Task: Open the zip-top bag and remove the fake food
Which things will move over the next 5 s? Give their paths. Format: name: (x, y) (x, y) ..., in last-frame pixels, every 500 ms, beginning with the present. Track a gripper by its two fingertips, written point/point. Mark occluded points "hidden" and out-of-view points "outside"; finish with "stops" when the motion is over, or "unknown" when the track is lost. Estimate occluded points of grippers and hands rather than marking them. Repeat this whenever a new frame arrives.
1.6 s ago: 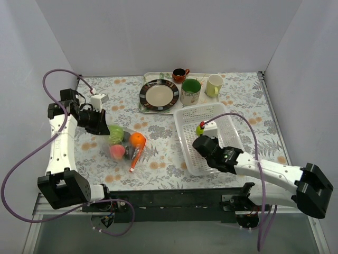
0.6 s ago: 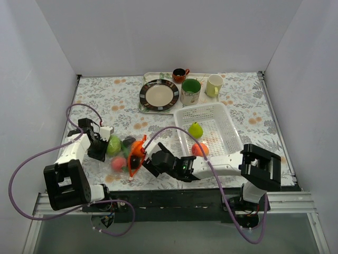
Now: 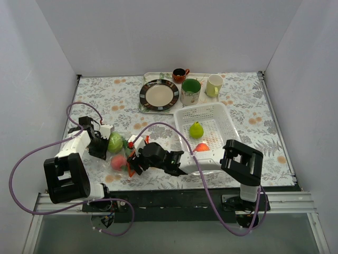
clear zip-top bag with orange zipper: (121, 156) (122, 156) (122, 155) (122, 155) (122, 155) (122, 155) (123, 155) (126, 152) (129, 150) (131, 156) (126, 160)
green cabbage: (115, 143) (115, 143) (115, 143) (115, 143) (115, 143) (115, 143) (115, 143) (121, 143) (126, 144) (127, 147) (124, 151)
pink peach: (118, 162) (118, 163) (118, 163) (118, 163) (119, 163) (119, 163) (120, 163) (126, 162) (132, 160) (135, 164) (134, 166)
orange: hidden hidden hidden (143, 150) (143, 150) (142, 151) (147, 150) (178, 140) (209, 129) hidden (218, 146)
dark purple round fruit: hidden hidden hidden (200, 134) (219, 138) (217, 138) (217, 138) hidden hidden hidden (216, 130)
dark wrinkled fruit: (131, 143) (132, 143) (132, 143) (133, 143) (133, 143) (133, 143) (134, 143) (138, 143) (142, 143) (145, 145) (140, 149)
green chili pepper: (126, 152) (126, 152) (127, 152) (127, 152) (127, 152) (127, 152) (128, 152) (132, 152) (137, 151) (140, 153) (139, 156)
robot's left gripper: (105, 159)/(106, 159) (105, 159)/(106, 160) (105, 159)/(106, 159) (105, 159)/(106, 159) (106, 159)/(106, 159) (106, 159)/(106, 159) (105, 159)/(106, 159) (104, 149)/(105, 149) (116, 137)/(116, 137) (115, 152)/(116, 152) (111, 166)/(111, 166)
robot's right gripper: (130, 165)/(138, 154) (127, 168)/(134, 157) (144, 165)/(152, 154) (195, 134)/(208, 132) (171, 140)/(188, 132) (145, 163)/(157, 150) (137, 156)/(148, 145) (151, 158)/(160, 149) (200, 133)/(214, 132) (202, 136)/(221, 134) (169, 159)/(176, 153)

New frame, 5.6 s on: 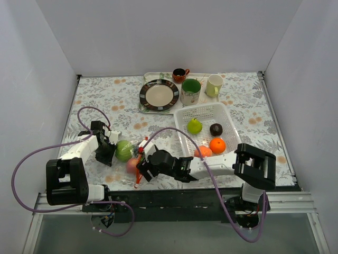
pink peach: (133, 166) (142, 163) (150, 160) (159, 158) (176, 149) (193, 140) (204, 134) (203, 133) (203, 133) hidden (203, 133)
dark wrinkled fruit: (138, 151) (141, 152) (143, 153) (145, 154) (145, 154) (145, 154) (145, 155) hidden (165, 144) hidden (192, 143)
robot's right gripper: (140, 172)/(149, 160) (128, 172)/(137, 159) (131, 172)/(139, 162) (154, 164)/(164, 153) (198, 135)/(216, 132) (167, 150)/(182, 139) (142, 161)/(153, 148) (144, 154)/(148, 150) (166, 139)/(172, 134) (194, 135)/(210, 130) (162, 158)/(168, 152)

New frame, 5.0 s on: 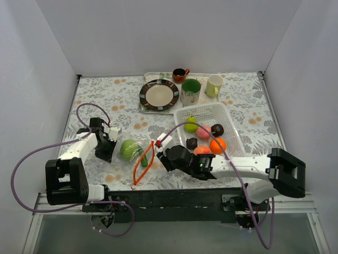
green cabbage: (129, 150) (129, 150) (128, 149) (129, 151) (130, 162) (132, 165) (135, 164) (135, 164) (135, 164) (135, 164) (127, 160)
green chili pepper: (143, 158) hidden hidden hidden (153, 147) (186, 124) hidden (212, 127) stops
robot's left gripper: (110, 161)/(111, 162) (110, 162)/(111, 162) (110, 162)/(111, 162) (110, 162)/(111, 162) (110, 161)/(111, 162) (110, 161)/(111, 162) (110, 161)/(111, 162) (111, 162)/(112, 162) (112, 163)/(113, 163) (113, 161)/(114, 161) (118, 159)/(118, 159)
robot's right gripper: (161, 160)/(166, 154) (135, 163)/(143, 155) (136, 161)/(144, 154) (144, 161)/(148, 157) (164, 159)/(166, 157) (210, 137)/(217, 136) (183, 147)/(197, 140) (157, 160)/(167, 150) (142, 170)/(151, 156) (140, 174)/(147, 158) (132, 171)/(138, 154)

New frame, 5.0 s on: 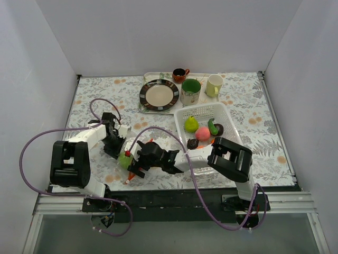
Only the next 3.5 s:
clear zip-top bag with orange zipper: (127, 157) (129, 158) (132, 153) (134, 148) (133, 147) (128, 145) (128, 144) (127, 141)
green cabbage: (127, 160) (129, 160) (148, 157) (181, 142) (204, 132) (209, 140) (210, 144) (211, 144)
pink peach: (202, 134) (202, 134) (202, 134) (202, 134) hidden hidden (204, 126) (204, 126)
orange: (219, 145) (219, 145) (219, 145) (219, 145) hidden (221, 150) (226, 156) (226, 157)
green chili pepper: (212, 127) (212, 127) (212, 127) (212, 127) hidden hidden (207, 122) (208, 122)
orange-red peach: (202, 153) (202, 153) (202, 153) hidden (202, 154) (202, 157) (202, 162) (204, 161)
robot's left gripper: (118, 159)/(119, 159) (120, 160)/(121, 160) (117, 155)/(118, 155) (116, 153)/(117, 153) (119, 147)/(119, 148) (110, 116)/(127, 121) (123, 144)/(137, 152) (116, 154)/(131, 161)
robot's right gripper: (132, 171)/(137, 154) (132, 170)/(137, 157) (151, 169)/(154, 162) (185, 146)/(194, 140) (199, 138)/(217, 133) (199, 133)/(217, 128) (197, 136)/(214, 130) (195, 140)/(212, 133)

